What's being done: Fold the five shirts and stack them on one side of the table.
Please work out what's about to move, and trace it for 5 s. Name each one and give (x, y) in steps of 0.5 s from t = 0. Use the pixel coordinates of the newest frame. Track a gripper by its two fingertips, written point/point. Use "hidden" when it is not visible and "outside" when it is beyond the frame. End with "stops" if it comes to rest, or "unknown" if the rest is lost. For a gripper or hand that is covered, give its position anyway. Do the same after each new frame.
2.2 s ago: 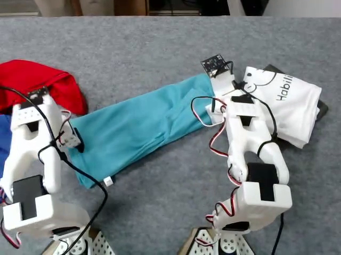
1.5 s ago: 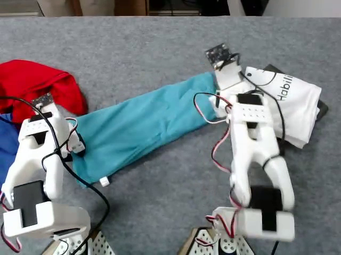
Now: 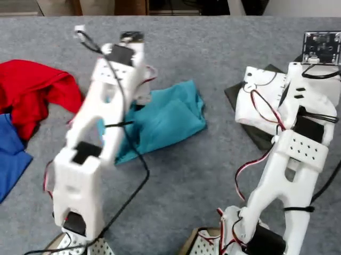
teal shirt: (152, 122) (161, 117) (161, 117) (160, 118) (160, 118) (160, 118) (160, 117) (161, 116) (161, 116) (162, 116) (165, 115)
left gripper: (140, 109)/(136, 108) (176, 95)/(172, 94) (145, 86)/(138, 86) (114, 77)/(104, 78) (75, 92)/(63, 94) (62, 124)/(51, 127) (69, 133)/(62, 135) (74, 135)/(67, 136) (74, 135)/(67, 136) (91, 124)/(83, 126) (114, 114)/(107, 115)
right gripper: (281, 103)/(292, 106) (281, 103)/(292, 106) (247, 105)/(259, 105) (213, 106)/(226, 103) (167, 103)/(180, 97) (168, 88)/(179, 84) (175, 82)/(182, 79) (179, 80)/(183, 79) (182, 81)/(186, 79) (182, 93)/(186, 91) (190, 111)/(194, 109)

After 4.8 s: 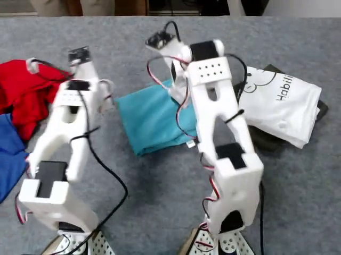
teal shirt: (162, 116) (168, 114) (168, 114) (168, 114) (168, 114) (168, 114) (168, 114) (169, 113) (181, 105) (214, 101) (251, 99)
left gripper: (108, 114)/(99, 115) (124, 114)/(118, 115) (125, 113)/(119, 113) (121, 110)/(117, 113) (121, 110)/(117, 113) (121, 110)/(117, 113) (121, 110)/(117, 113) (121, 110)/(117, 113) (119, 110)/(115, 112) (117, 109)/(113, 111) (116, 108)/(112, 111)
right gripper: (181, 105)/(185, 103) (202, 120)/(207, 118) (201, 104)/(208, 101) (223, 112)/(231, 109) (206, 135)/(217, 134) (190, 132)/(201, 134) (182, 116)/(193, 120) (185, 115)/(191, 117) (205, 102)/(209, 103) (238, 99)/(242, 100) (275, 99)/(278, 101)

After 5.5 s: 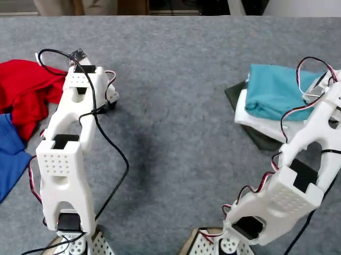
teal shirt: (288, 97) (288, 103) stops
blue printed shirt: (10, 157) (10, 157) (10, 159) (7, 168) (3, 174) hidden hidden (92, 114) (137, 152) stops
left gripper: (115, 107)/(110, 110) (101, 107)/(95, 111) (87, 108)/(79, 112) outside outside outside outside (97, 98)/(93, 101) (141, 118)/(131, 123) (38, 126)/(27, 139) (31, 166)/(25, 178)
right gripper: (311, 99)/(314, 101) (311, 101)/(318, 109) (312, 105)/(319, 115) (306, 109)/(314, 120) (299, 114)/(308, 124) (294, 121)/(303, 129) (293, 127)/(300, 132) (293, 127)/(300, 132) (268, 113)/(279, 118) (159, 122)/(172, 118) (134, 137)/(144, 131)

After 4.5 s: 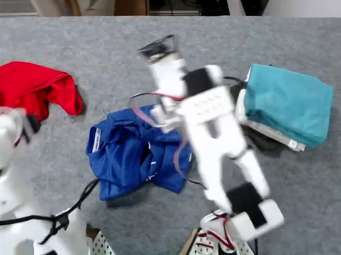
blue printed shirt: (137, 151) (137, 152) (153, 141) (180, 124) (178, 130) (189, 132) (195, 141) (195, 143) (189, 141) (184, 137) (195, 154)
left gripper: (38, 126)/(27, 139) (31, 166)/(25, 178) (40, 170)/(35, 183) (70, 166)/(62, 173) (115, 154)/(105, 152) (155, 156)/(145, 155) (161, 146)/(152, 145) (173, 151)/(168, 150) (161, 136)/(157, 135) (116, 105)/(107, 108) (69, 116)/(58, 121)
right gripper: (159, 122)/(172, 118) (134, 137)/(144, 131) (162, 117)/(166, 116) (191, 100)/(195, 99) (191, 112)/(195, 111) (204, 115)/(208, 114) (220, 130)/(224, 129) (218, 136)/(222, 135) (217, 138)/(222, 137) (219, 138)/(224, 137) (223, 131)/(234, 129)

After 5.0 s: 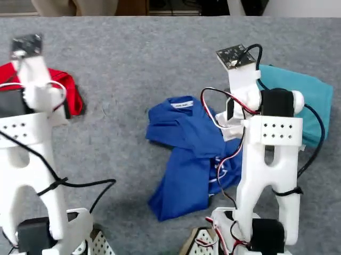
blue printed shirt: (195, 154) (195, 154) (194, 155) (188, 147) (187, 126) (194, 130) (204, 135) (206, 136) (184, 133) (162, 130) (139, 133)
left gripper: (69, 116)/(58, 121) (51, 128)/(42, 135) (33, 137)/(25, 148) (47, 145)/(38, 156) (101, 155)/(89, 160) (158, 185)/(145, 180) (166, 200)/(155, 194) (165, 204)/(161, 202) (128, 171)/(125, 170) (92, 138)/(89, 138) (56, 113)/(53, 115)
right gripper: (223, 131)/(234, 129) (177, 136)/(189, 131) (169, 124)/(178, 120) (169, 104)/(173, 102) (182, 81)/(185, 79) (200, 79)/(204, 78) (216, 75)/(220, 75) (220, 77)/(224, 76) (217, 87)/(221, 86) (213, 96)/(217, 95) (205, 114)/(209, 112)

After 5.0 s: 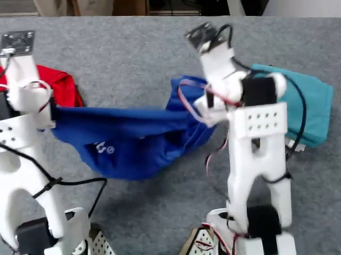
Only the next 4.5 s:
blue printed shirt: (139, 133) (140, 166) (141, 164) (140, 156) (138, 153) stops
left gripper: (56, 113)/(53, 115) (61, 154)/(57, 156) (80, 153)/(76, 153) (80, 132)/(72, 133) (75, 127)/(60, 128) (46, 146)/(27, 146) (54, 187)/(43, 184) (53, 186)/(47, 186) (74, 169)/(62, 170) (76, 158)/(71, 159)
right gripper: (205, 114)/(209, 112) (200, 145)/(204, 143) (191, 129)/(196, 127) (184, 112)/(189, 111) (183, 101)/(189, 99) (188, 96)/(197, 95) (191, 96)/(200, 94) stops

